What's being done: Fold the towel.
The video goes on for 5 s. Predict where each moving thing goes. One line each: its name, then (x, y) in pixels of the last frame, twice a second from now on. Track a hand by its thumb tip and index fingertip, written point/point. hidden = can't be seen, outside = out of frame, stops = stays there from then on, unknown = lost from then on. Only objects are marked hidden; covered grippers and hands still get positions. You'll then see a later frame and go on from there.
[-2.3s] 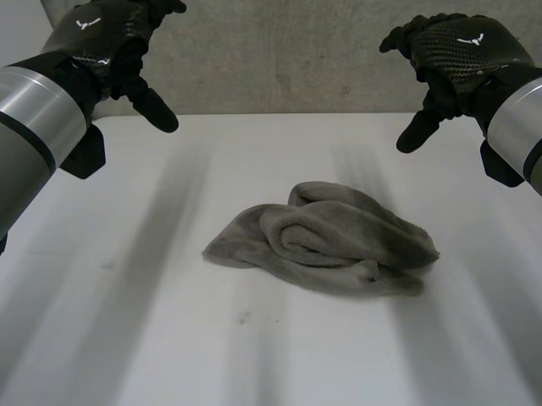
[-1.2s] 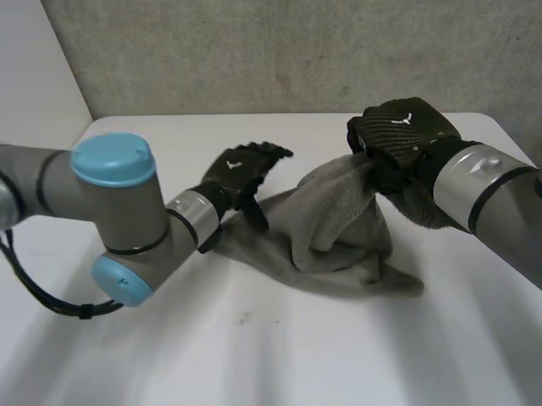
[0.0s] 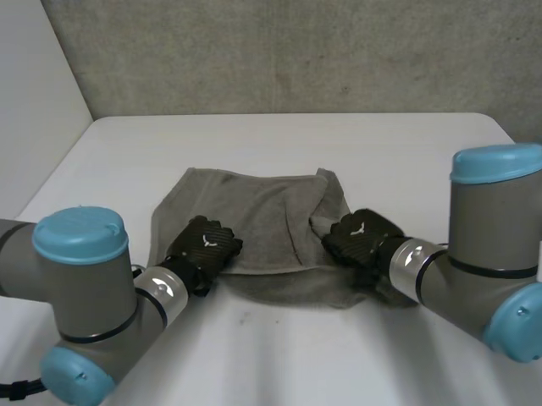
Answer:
grey towel: (268, 238) (270, 239) (271, 241) (281, 238) (260, 41) (263, 212) (264, 218) (264, 223) stops
left robot hand: (222, 267)/(238, 249) (217, 269)/(232, 250) (212, 270)/(226, 252) (202, 222)/(213, 205) outside (188, 254)/(202, 236) (177, 250)/(190, 231) (166, 246)/(179, 225) stops
right robot hand: (347, 266)/(327, 246) (376, 269)/(359, 250) (406, 272)/(390, 255) (377, 239)/(363, 221) outside (385, 266)/(364, 243) (389, 269)/(367, 243) (392, 272)/(370, 244) (392, 261)/(374, 231) (395, 255)/(374, 224) (395, 258)/(374, 226)

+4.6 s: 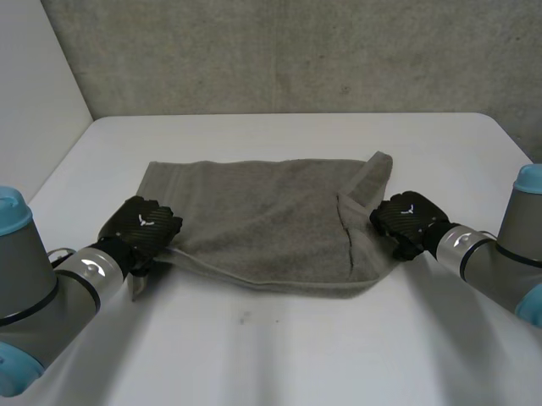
grey towel: (264, 224) (264, 224) (264, 224) (266, 223) (268, 220) (271, 217) (280, 237) (292, 263) (297, 254) (294, 224) (294, 227)
left robot hand: (164, 247)/(178, 228) (165, 248)/(178, 228) (165, 248)/(179, 229) (166, 248)/(179, 229) (166, 248)/(180, 229) (167, 248)/(181, 228) (156, 274)/(171, 255) (143, 307)/(159, 287) (157, 247)/(172, 229) (180, 175)/(194, 157) (168, 189)/(198, 149)
right robot hand: (395, 254)/(374, 223) (395, 259)/(374, 227) (395, 264)/(374, 231) (406, 259)/(384, 227) (423, 248)/(402, 219) (440, 237)/(419, 210) (460, 270)/(438, 244) (480, 315)/(458, 290) (480, 274)/(458, 249) (431, 187)/(419, 167) (428, 188)/(406, 142)

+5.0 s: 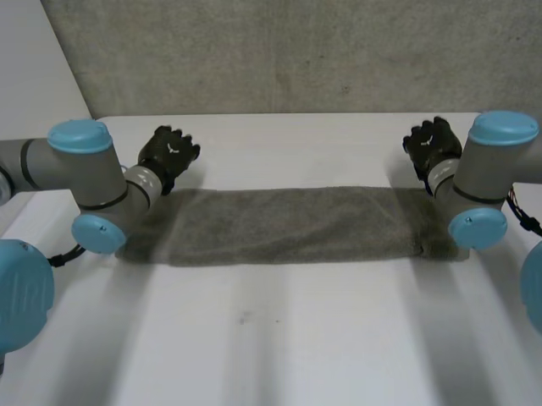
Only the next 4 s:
grey towel: (294, 227) (294, 227) (294, 228) (297, 232) (300, 235) (296, 238) (286, 240) (272, 242) (267, 244)
left robot hand: (168, 189)/(198, 149) (162, 189)/(194, 117) (172, 228)/(198, 148) (178, 225)/(206, 142) (183, 221)/(214, 137) (190, 236)/(221, 154) (197, 264)/(226, 187) (172, 235)/(196, 152) (204, 234)/(225, 156)
right robot hand: (428, 188)/(406, 142) (453, 207)/(438, 143) (456, 255)/(447, 236) (376, 243)/(360, 214) (296, 231)/(274, 192) (268, 227)/(242, 186) (273, 228)/(248, 191) (246, 251)/(211, 206) (270, 263)/(238, 205)

